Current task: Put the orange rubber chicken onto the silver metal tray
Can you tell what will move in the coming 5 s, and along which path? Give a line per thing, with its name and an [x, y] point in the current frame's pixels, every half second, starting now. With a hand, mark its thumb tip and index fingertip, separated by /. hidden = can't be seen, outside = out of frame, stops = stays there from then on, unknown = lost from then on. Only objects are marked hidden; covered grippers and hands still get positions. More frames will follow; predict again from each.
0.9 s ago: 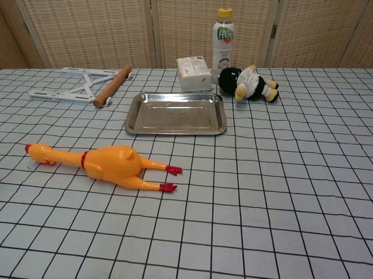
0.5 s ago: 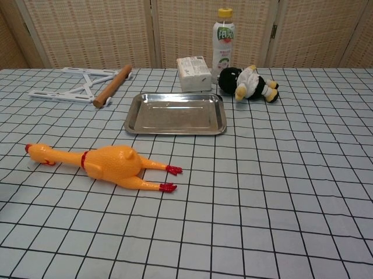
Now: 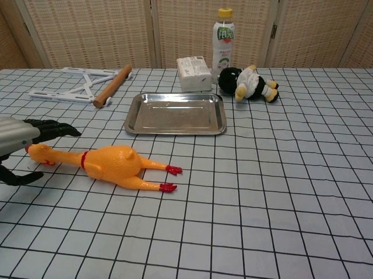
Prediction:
orange rubber chicken: [106, 166] [106, 167] [114, 165] [130, 148] [140, 135] [143, 129] [147, 123] [148, 119] [149, 121] [149, 120] [149, 115]
left robot hand: [42, 174]/[80, 134] [71, 174]/[98, 141] [79, 158]/[96, 144] [91, 140]/[107, 125] [99, 128]/[115, 113] [101, 125]/[115, 107] [100, 121]/[114, 102] [101, 116]/[114, 95] [104, 117]/[117, 97] [104, 118]/[117, 98] [105, 113]/[117, 93]
right robot hand: outside outside outside outside [181, 167]/[164, 98] [157, 156]/[154, 103] [156, 148]/[152, 98] [165, 155]/[146, 84] [152, 152]/[141, 85] [151, 142]/[145, 91] [171, 141]/[153, 65]

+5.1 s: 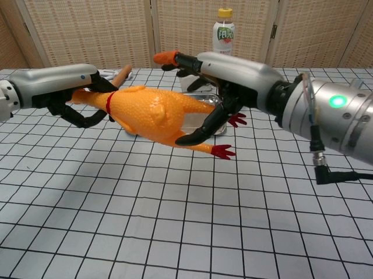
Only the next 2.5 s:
orange rubber chicken: [149, 114] [164, 101] [163, 105] [174, 110] [178, 110] [178, 110]
silver metal tray: [176, 114] [176, 114] [176, 114] [189, 112] [194, 112] [194, 112]
left robot hand: [105, 112]/[117, 92] [124, 103]/[134, 86] [136, 106]/[143, 91] [154, 117]/[166, 92] [149, 108]/[168, 75] [132, 109]/[156, 70]
right robot hand: [177, 142]/[155, 59] [291, 126]/[261, 25] [358, 137]/[329, 49] [347, 138]/[320, 57] [364, 135]/[342, 50] [372, 136]/[359, 50]

